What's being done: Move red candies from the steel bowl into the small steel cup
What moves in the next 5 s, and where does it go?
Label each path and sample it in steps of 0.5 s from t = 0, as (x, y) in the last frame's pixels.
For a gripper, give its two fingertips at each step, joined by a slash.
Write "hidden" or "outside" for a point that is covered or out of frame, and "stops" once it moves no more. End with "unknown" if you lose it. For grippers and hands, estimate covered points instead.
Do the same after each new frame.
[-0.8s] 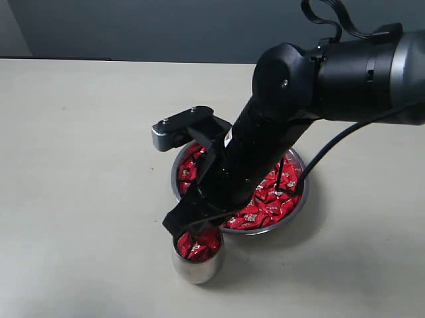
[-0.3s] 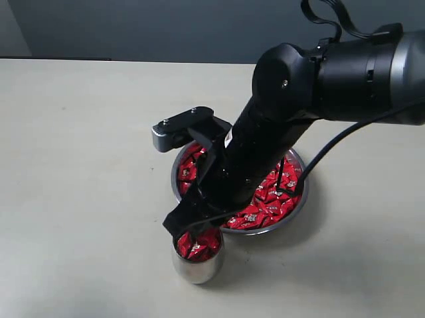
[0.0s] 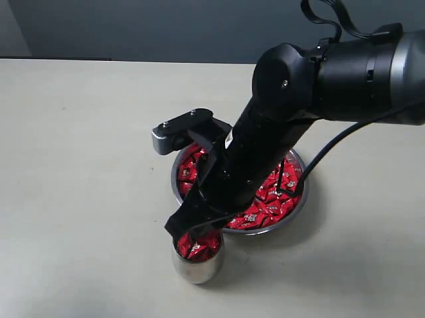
robot's right gripper: (186, 238)/(197, 229) (182, 242)/(201, 226) (187, 213)/(206, 195) (237, 124)/(238, 123) (279, 60)/(279, 60) (353, 52)/(353, 52) outside outside outside outside outside

